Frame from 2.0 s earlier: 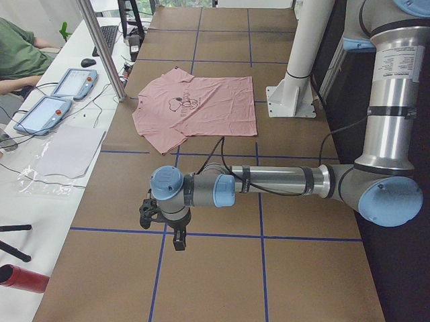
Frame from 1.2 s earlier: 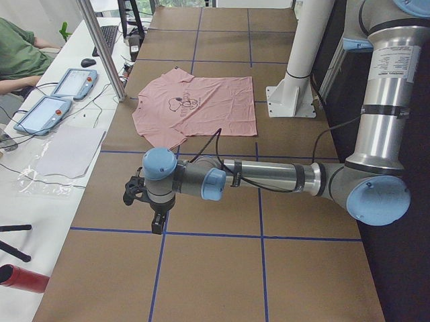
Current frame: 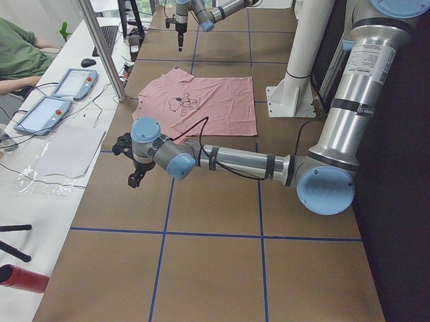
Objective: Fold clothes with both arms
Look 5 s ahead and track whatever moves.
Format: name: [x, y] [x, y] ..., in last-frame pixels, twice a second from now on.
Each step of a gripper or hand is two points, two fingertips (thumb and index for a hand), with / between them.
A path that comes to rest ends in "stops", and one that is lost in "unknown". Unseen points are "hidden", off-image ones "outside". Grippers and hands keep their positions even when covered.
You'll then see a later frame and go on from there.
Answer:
robot's left gripper: [137, 185]/[151, 168] [136, 184]/[150, 168] [136, 185]/[150, 168] [137, 186]/[151, 169] [137, 186]/[151, 169] [138, 187]/[151, 170] [137, 187]/[151, 170] [137, 187]/[151, 170] [136, 184]/[149, 167] [143, 159]/[150, 141] [154, 147]/[155, 132]
robot's right gripper: [180, 51]/[179, 45] [177, 67]/[177, 60] [176, 71]/[176, 64] [176, 72]/[176, 66] [175, 70]/[175, 69] [174, 70]/[174, 70] [174, 80]/[174, 80] [169, 87]/[169, 86] [170, 89]/[171, 86] [180, 78]/[183, 71] [185, 67]/[187, 60]

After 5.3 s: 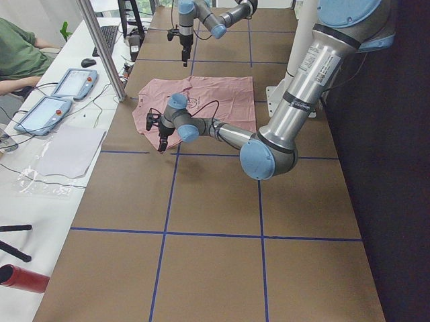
human hand: [59, 46]/[62, 48] [59, 46]/[62, 48] [59, 46]/[62, 48] [59, 46]/[62, 48] [59, 46]/[62, 48] [59, 46]/[62, 48] [59, 46]/[63, 47] [60, 46]/[63, 47] [60, 46]/[64, 47] [63, 43]/[65, 45] [65, 39]/[66, 41]
robot's left gripper: [159, 150]/[160, 137] [160, 155]/[161, 143] [160, 154]/[160, 146] [160, 146]/[160, 146] [163, 121]/[163, 120] [163, 111]/[163, 110] [164, 108]/[163, 100] [181, 108]/[181, 94] [199, 114]/[200, 99] [202, 115]/[203, 100] [202, 114]/[203, 100]
robot's right gripper: [185, 67]/[188, 59] [185, 67]/[188, 60] [185, 67]/[188, 60] [185, 67]/[188, 60] [185, 67]/[188, 60] [185, 67]/[188, 60] [186, 68]/[189, 60] [204, 68]/[207, 61] [235, 73]/[237, 66] [249, 78]/[250, 70] [249, 81]/[250, 72]

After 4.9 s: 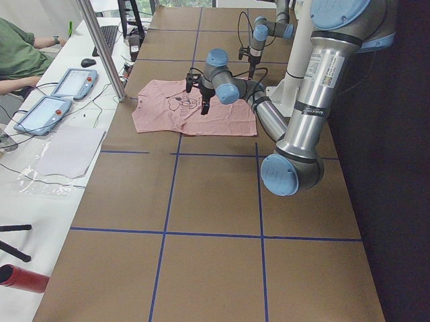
green-handled stick: [70, 32] [60, 25] [53, 20] [53, 18] [52, 17] [53, 17] [54, 19] [54, 19] [55, 20] stops
human hand: [66, 41]/[67, 43] [58, 29]/[61, 29] [53, 21]/[57, 20] [51, 19]/[55, 17] [50, 17]/[53, 15] [51, 19]/[54, 17] [52, 22]/[56, 20] [52, 22]/[56, 21] [53, 23]/[57, 22] stops
robot's left gripper: [202, 114]/[203, 100] [202, 114]/[203, 100] [202, 114]/[203, 99] [202, 114]/[203, 99] [221, 122]/[217, 108] [248, 130]/[240, 118] [258, 133]/[250, 123] [257, 133]/[251, 125] [257, 134]/[251, 126] [255, 131]/[253, 130] [254, 130]/[254, 130]

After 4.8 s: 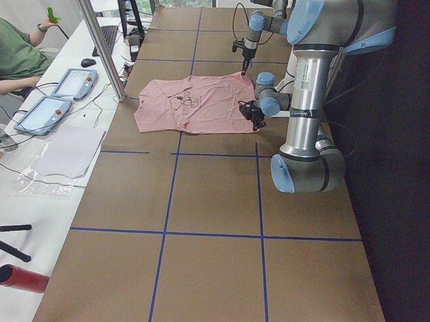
pink t-shirt: [197, 105] [198, 104] [199, 103] [204, 103] [210, 104] [215, 104] [207, 104] [199, 105] [197, 106] stops
robot's left gripper: [255, 131]/[254, 130] [256, 129]/[256, 129] [259, 127]/[259, 127] [261, 119]/[261, 119] [276, 105]/[276, 105] [265, 105]/[265, 105] [232, 115]/[232, 115] [200, 120]/[200, 120] [180, 133]/[180, 133] [177, 134]/[177, 133] [175, 129]/[175, 129]
robot's right gripper: [242, 75]/[242, 75] [242, 75]/[242, 75] [244, 73]/[244, 73] [252, 67]/[252, 67] [267, 55]/[267, 55] [245, 62]/[245, 62] [213, 60]/[213, 60] [194, 63]/[194, 63] [181, 67]/[181, 67] [173, 71]/[173, 71] [172, 72]/[172, 72]

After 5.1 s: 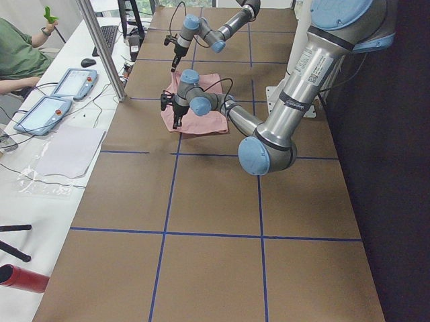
pink t-shirt: [195, 105] [195, 106] [195, 107] [196, 107] [196, 107] [196, 107] [197, 106] [198, 105] [214, 93] [220, 89] [223, 87]
human hand: [52, 26]/[56, 24] [54, 28]/[58, 25] [55, 29]/[59, 27] [56, 30]/[61, 27] [57, 30]/[61, 27] [57, 30]/[62, 28] [58, 30]/[62, 28] [58, 30]/[62, 28] stops
robot's left gripper: [175, 129]/[175, 129] [173, 130]/[172, 122] [177, 117]/[177, 104] [181, 111]/[180, 97] [182, 110]/[181, 96] [183, 109]/[182, 95] [183, 109]/[182, 95] [183, 107]/[182, 94] [184, 104]/[183, 90] [189, 103]/[188, 89] [213, 105]/[208, 92]
robot's right gripper: [172, 72]/[172, 72] [173, 74]/[175, 70] [192, 69]/[194, 63] [210, 74]/[212, 67] [214, 79]/[215, 71] [215, 79]/[215, 73] [215, 77]/[215, 76] [219, 72]/[219, 72] [243, 65]/[243, 65] [270, 65]/[270, 64] [261, 67]/[262, 61]

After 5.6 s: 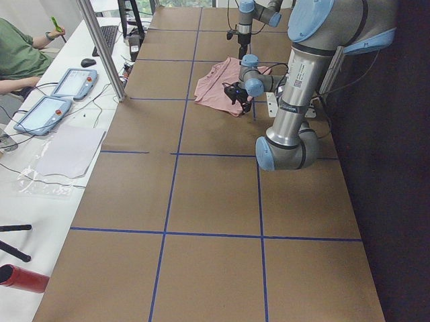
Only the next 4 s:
pink t-shirt: [226, 85] [226, 85] [226, 85] [225, 86] [217, 91] [210, 96] [203, 101] [197, 105] [196, 105]
green-handled stick: [58, 28] [58, 29] [58, 29] [59, 30] [59, 30] [59, 31] [60, 33] [60, 39] [56, 45]
human hand: [60, 34]/[64, 32] [61, 34]/[65, 32] [61, 35]/[65, 33] [62, 35]/[66, 33] [61, 35]/[65, 34] [61, 36]/[65, 34] [60, 37]/[64, 35] [58, 39]/[62, 38] [53, 44]/[58, 42]
robot's left gripper: [242, 115]/[234, 105] [243, 117]/[235, 109] [241, 117]/[234, 110] [236, 114]/[236, 114] [225, 112]/[225, 112] [196, 118]/[196, 118] [164, 111]/[164, 111] [152, 107]/[152, 106] [156, 109]/[154, 101]
robot's right gripper: [240, 65]/[243, 60] [238, 65]/[241, 60] [238, 65]/[241, 59] [238, 64]/[240, 59] [236, 63]/[239, 58] [233, 59]/[236, 55] [230, 58]/[234, 54] [229, 58]/[232, 54] [225, 60]/[229, 56]

